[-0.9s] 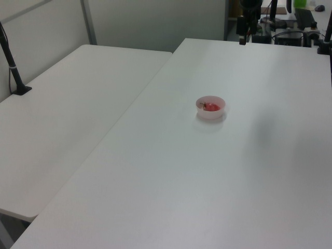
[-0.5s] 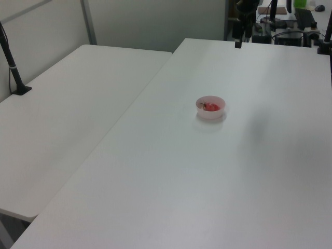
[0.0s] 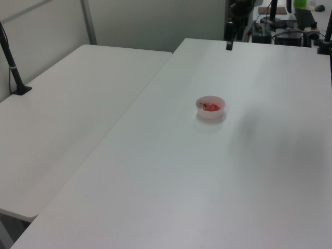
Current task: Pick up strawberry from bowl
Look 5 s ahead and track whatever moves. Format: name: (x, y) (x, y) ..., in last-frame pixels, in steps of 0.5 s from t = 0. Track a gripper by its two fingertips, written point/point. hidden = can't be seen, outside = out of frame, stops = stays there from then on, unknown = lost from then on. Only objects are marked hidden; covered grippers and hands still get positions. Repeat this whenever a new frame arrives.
red strawberry: (211, 107) (211, 107) (211, 107) (211, 107) (214, 107) (216, 106) (216, 102) (219, 90) (226, 73) (225, 75) (221, 77)
gripper: (239, 40)/(230, 49) (210, 80)/(201, 90) (207, 96)/(201, 106) (208, 98)/(203, 106) (209, 107)/(205, 115) (207, 111)/(206, 112) (205, 102)/(205, 102) (208, 91)/(207, 91) (220, 71)/(220, 71) (218, 71)/(218, 71) (215, 67)/(210, 71)

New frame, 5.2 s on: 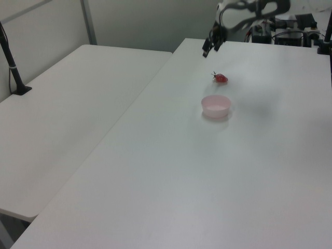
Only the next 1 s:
gripper: (215, 52)/(205, 58) (241, 30)/(231, 37) (255, 29)/(248, 38)

